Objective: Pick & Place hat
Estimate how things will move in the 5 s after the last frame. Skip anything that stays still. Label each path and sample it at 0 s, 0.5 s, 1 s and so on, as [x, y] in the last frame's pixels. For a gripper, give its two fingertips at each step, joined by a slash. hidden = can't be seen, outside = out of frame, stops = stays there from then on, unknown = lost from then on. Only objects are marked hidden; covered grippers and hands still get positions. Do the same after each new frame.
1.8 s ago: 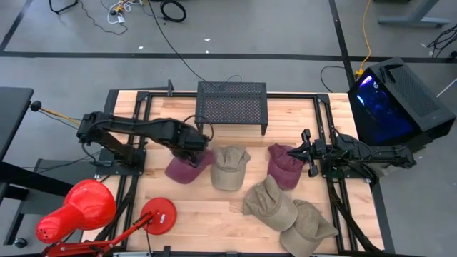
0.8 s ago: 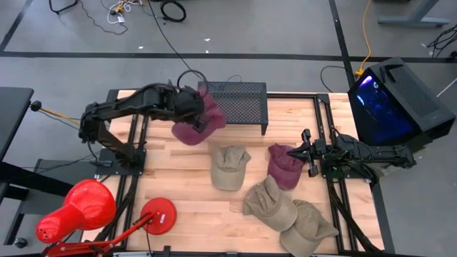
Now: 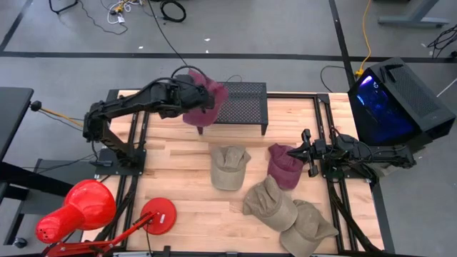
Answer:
maroon cap: [206, 99] [212, 95] stops
robot's left gripper: [197, 94]/[197, 94] [207, 90]/[207, 90] [211, 89]/[211, 89] [212, 92]/[212, 92] [209, 89]/[210, 89] [212, 93]/[212, 93] [212, 92]/[213, 92] [212, 93]/[214, 93] [210, 96]/[221, 97] [209, 95]/[221, 98] [220, 115]/[229, 123]

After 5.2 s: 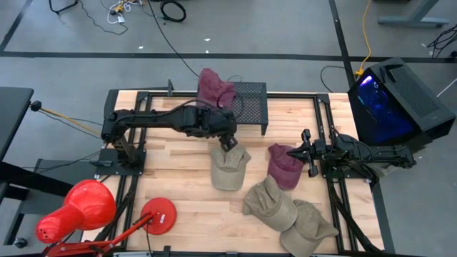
robot's left gripper: [223, 121]/[230, 131] [225, 133]/[232, 143] [225, 136]/[233, 144] [225, 143]/[234, 149] [225, 147]/[235, 153] [222, 152]/[227, 163] [222, 151]/[226, 162] [222, 147]/[225, 159] [216, 143]/[219, 155] [215, 143]/[222, 152] [215, 147]/[226, 151]

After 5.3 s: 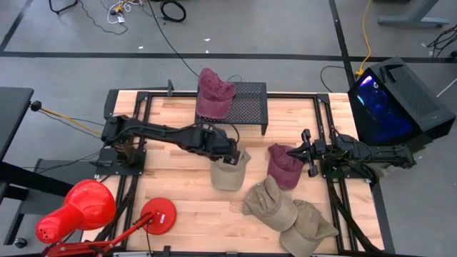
robot's left gripper: [219, 153]/[230, 156] [222, 159]/[233, 162] [222, 157]/[233, 160] [223, 159]/[234, 162] [224, 161]/[234, 165] [228, 163]/[237, 170] [228, 165]/[236, 173] [223, 169]/[230, 177] [210, 160]/[220, 165] [213, 152]/[224, 157] [210, 154]/[221, 157]

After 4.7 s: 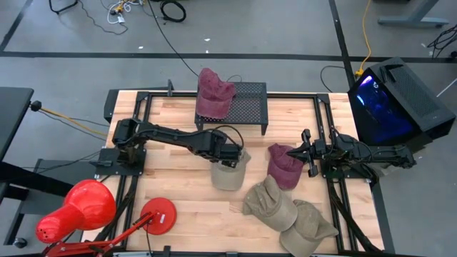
khaki cap: [229, 168] [229, 168] [229, 168] [229, 168] [229, 168] [229, 167] [229, 163] [229, 159] [234, 148] [240, 136] [242, 134]
robot's left gripper: [214, 154]/[225, 158] [209, 154]/[220, 157] [213, 153]/[223, 155] [215, 154]/[224, 156] [217, 154]/[221, 155] [218, 154]/[219, 154] [220, 153]/[220, 154] [225, 146]/[225, 146] [232, 142]/[232, 142] [242, 129]/[242, 129] [242, 127]/[242, 127]

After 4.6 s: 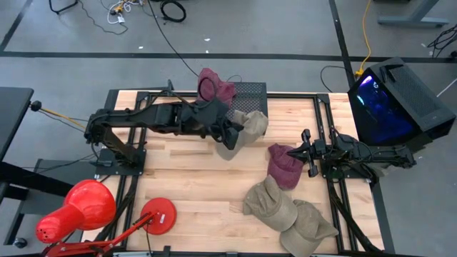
khaki cap: [241, 133] [242, 134] [243, 135] [244, 136] [246, 139] [247, 144] [247, 147] [248, 148] [249, 149] [252, 151] [256, 153]
robot's left gripper: [242, 127]/[242, 127] [242, 127]/[242, 127] [242, 127]/[242, 127] [243, 129]/[243, 129] [244, 132]/[244, 132] [245, 139]/[245, 139] [245, 142]/[245, 142] [245, 143]/[245, 143] [245, 143]/[245, 143] [245, 142]/[245, 143] [244, 137]/[246, 141]
robot's right gripper: [288, 154]/[287, 153] [290, 151]/[290, 150] [311, 134]/[310, 133] [308, 124]/[307, 123] [299, 125]/[296, 120] [284, 139]/[280, 127] [273, 145]/[270, 134] [271, 146]/[266, 137] [271, 145]/[268, 140] [269, 143]/[269, 142] [271, 145]/[270, 144]

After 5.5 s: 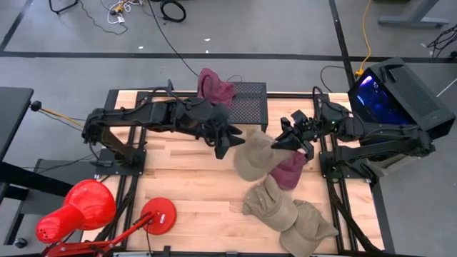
khaki cap: [260, 155] [259, 144] [258, 133] [257, 125] [258, 120] [269, 136] [273, 143] [278, 133] [282, 128] [285, 124] [286, 126]
robot's left gripper: [241, 133]/[244, 141] [235, 127]/[238, 135] [234, 126]/[236, 134] [234, 126]/[236, 134] [234, 123]/[237, 131] [234, 122]/[237, 131] [234, 118]/[237, 127] [235, 117]/[238, 125] [239, 120]/[240, 129] [242, 126]/[244, 137] [258, 129]/[258, 141]
robot's right gripper: [272, 145]/[271, 145] [273, 137]/[272, 136] [264, 124]/[263, 123] [259, 108]/[259, 107] [263, 111]/[262, 110] [280, 124]/[279, 123] [286, 129]/[285, 128] [296, 121]/[295, 120] [304, 115]/[302, 113] stops

